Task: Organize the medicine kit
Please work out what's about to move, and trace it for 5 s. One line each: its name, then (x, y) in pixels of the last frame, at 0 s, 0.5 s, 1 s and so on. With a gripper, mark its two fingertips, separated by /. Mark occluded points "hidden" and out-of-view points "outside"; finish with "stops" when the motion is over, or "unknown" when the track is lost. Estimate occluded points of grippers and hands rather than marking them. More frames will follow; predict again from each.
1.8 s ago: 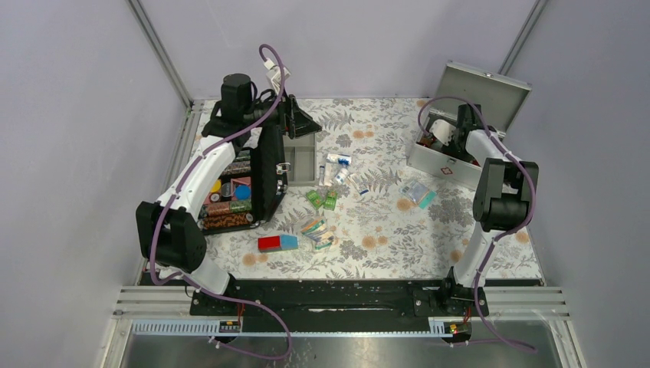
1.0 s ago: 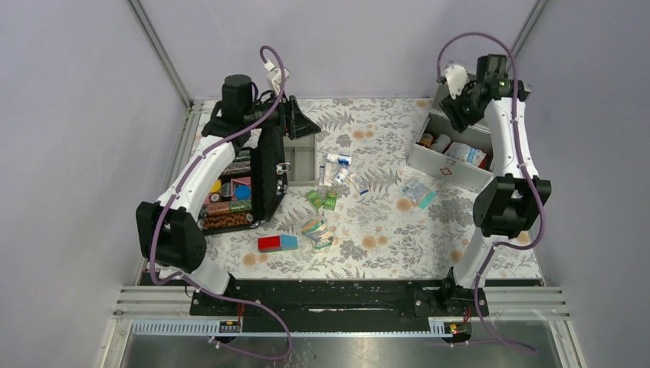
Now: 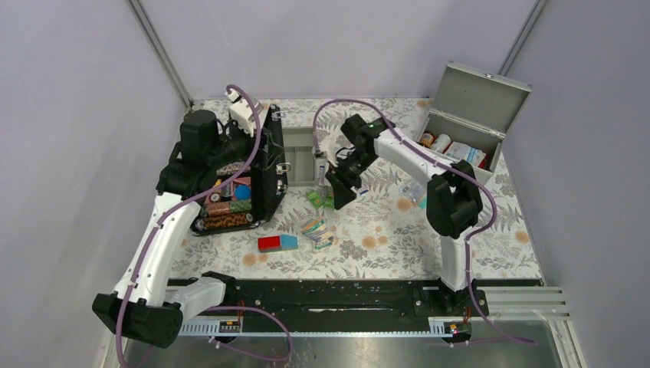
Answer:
clear bag of bandages: (318, 234) (318, 234) (332, 221) (368, 187) (405, 154) (427, 141) (438, 144) (449, 148) stops
robot's left gripper: (266, 135)/(283, 148) (263, 133)/(283, 145) (262, 123)/(282, 139) (269, 116)/(287, 131) (298, 114)/(312, 131) (314, 123)/(327, 141) (310, 122)/(323, 141) stops
robot's right gripper: (336, 208)/(338, 198) (319, 218)/(323, 207) (311, 225)/(313, 221) (330, 209)/(330, 209) (382, 146)/(382, 146) (462, 110)/(462, 110) (462, 127)/(462, 127) (458, 146)/(465, 146) (465, 127)/(475, 127) (406, 183)/(416, 177) (416, 201)/(424, 192)

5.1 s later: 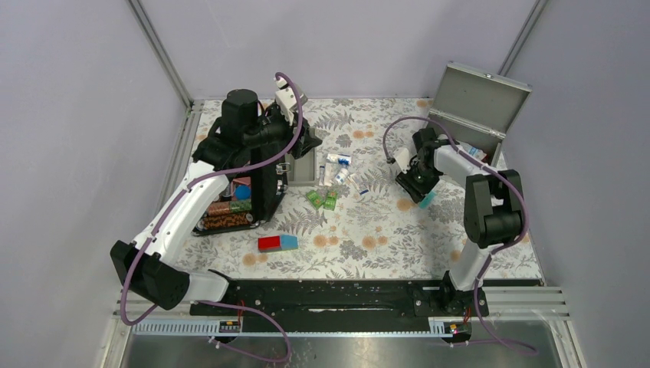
clear bag with teal strip: (418, 193) (418, 190) (417, 190) (417, 190) (418, 189) (418, 194) (420, 195) (420, 195) (420, 198) (412, 191) (424, 172)
robot's left gripper: (308, 122)/(322, 139) (308, 121)/(322, 138) (309, 120)/(323, 137) (308, 120)/(322, 137) (307, 118)/(322, 135) (307, 117)/(322, 134) (307, 115)/(322, 132) (306, 115)/(321, 132) (303, 114)/(318, 131) (298, 109)/(313, 127) (307, 108)/(322, 123)
robot's right gripper: (415, 202)/(423, 193) (417, 199)/(419, 197) (411, 177)/(414, 173) (406, 194)/(412, 187) (406, 191)/(412, 185) (413, 201)/(415, 199) (403, 189)/(413, 176) (417, 198)/(426, 182) (419, 204)/(423, 194) (417, 192)/(417, 192) (438, 141)/(438, 141)

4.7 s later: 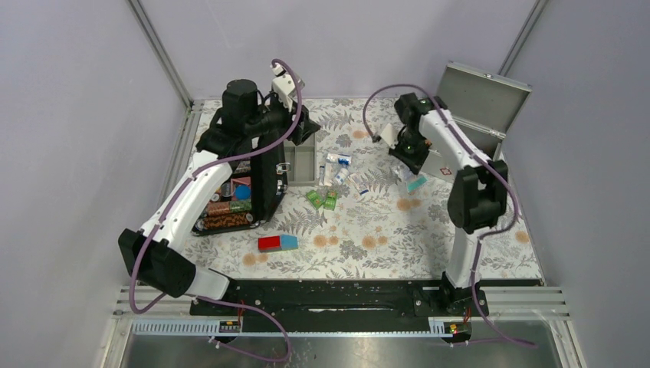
clear bag with teal strip: (410, 177) (437, 168) (463, 158) (477, 155) stops
robot's left gripper: (304, 109)/(320, 125) (307, 108)/(323, 123) (306, 108)/(321, 123) (305, 108)/(321, 123) (290, 105)/(310, 120) (287, 104)/(308, 119) (262, 118)/(284, 134) (262, 134)/(284, 144) (257, 130)/(280, 139) (253, 124)/(277, 133) (252, 122)/(276, 131)
robot's right gripper: (416, 174)/(416, 174) (474, 129)/(474, 129) (480, 145)/(490, 143) (459, 133)/(479, 130) (406, 97)/(424, 99) (366, 129)/(377, 130) (355, 161)/(368, 158) (334, 158)/(347, 154) (315, 167)/(328, 164) (312, 171)/(321, 170) (313, 169)/(317, 169)

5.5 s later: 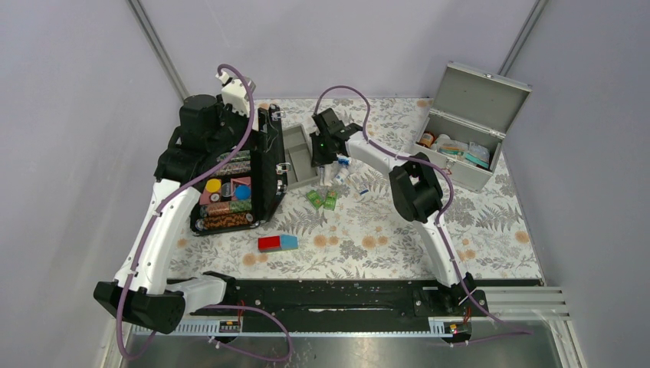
grey divided tray: (296, 157) (298, 136) (349, 135) (386, 182) (400, 229) (404, 230) (408, 232) (408, 229) (417, 200) (452, 133) (462, 124)
robot's left gripper: (252, 121)/(276, 130) (254, 118)/(278, 127) (260, 113)/(283, 122) (273, 112)/(291, 133) (270, 106)/(290, 126) (270, 119)/(291, 138) (266, 112)/(290, 129) (266, 113)/(290, 129) (270, 112)/(294, 128) stops
robot's right gripper: (313, 165)/(314, 165) (319, 141)/(320, 140) (382, 137)/(383, 137) (418, 178)/(419, 177) (428, 217)/(428, 216) (429, 195)/(435, 177) (424, 239)/(425, 227) (422, 236)/(422, 232) (424, 204)/(424, 204) (468, 134)/(468, 134) (476, 129)/(476, 129)

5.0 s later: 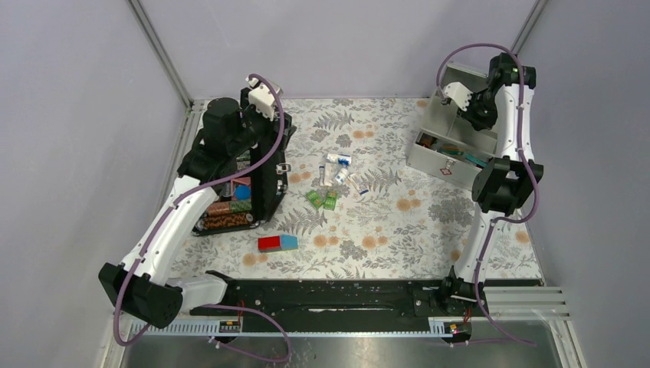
grey divided tray: (462, 124) (457, 136) stops
white roll with blue label: (339, 159) (339, 159) (339, 159) (339, 159) (339, 159) (339, 159) (339, 159) (339, 159) (339, 159) (338, 159) (346, 146)
robot's right gripper: (476, 129)/(476, 129) (475, 141)/(475, 141) (474, 146)/(474, 146) (473, 145)/(473, 145) (469, 147)/(469, 147) (467, 139)/(472, 131) (425, 113)/(435, 108) (359, 153)/(366, 147) (348, 160)/(351, 150) (343, 166)/(344, 157) (343, 154)/(345, 149)

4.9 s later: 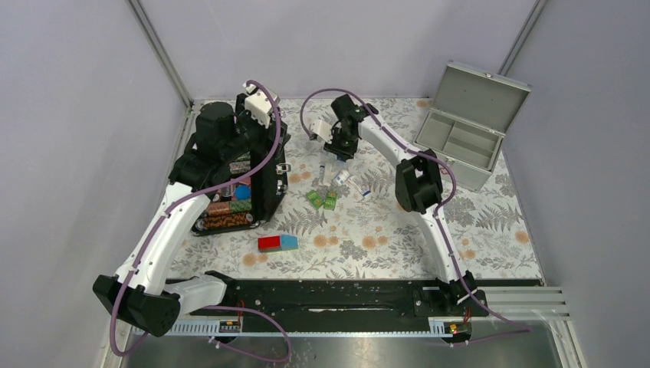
white roll with blue label: (337, 156) (372, 118) (458, 146) (464, 109) (441, 122) (431, 132) (429, 133) (429, 132) hidden (430, 131) (430, 131)
robot's right gripper: (343, 160)/(344, 154) (375, 125)/(378, 121) (462, 153)/(467, 149) (475, 115)/(480, 111) (425, 129)/(431, 130) (431, 132)/(438, 134) (422, 135)/(432, 139) (422, 129)/(435, 134) (368, 133)/(381, 134) (339, 167)/(355, 169) (333, 178)/(348, 179)

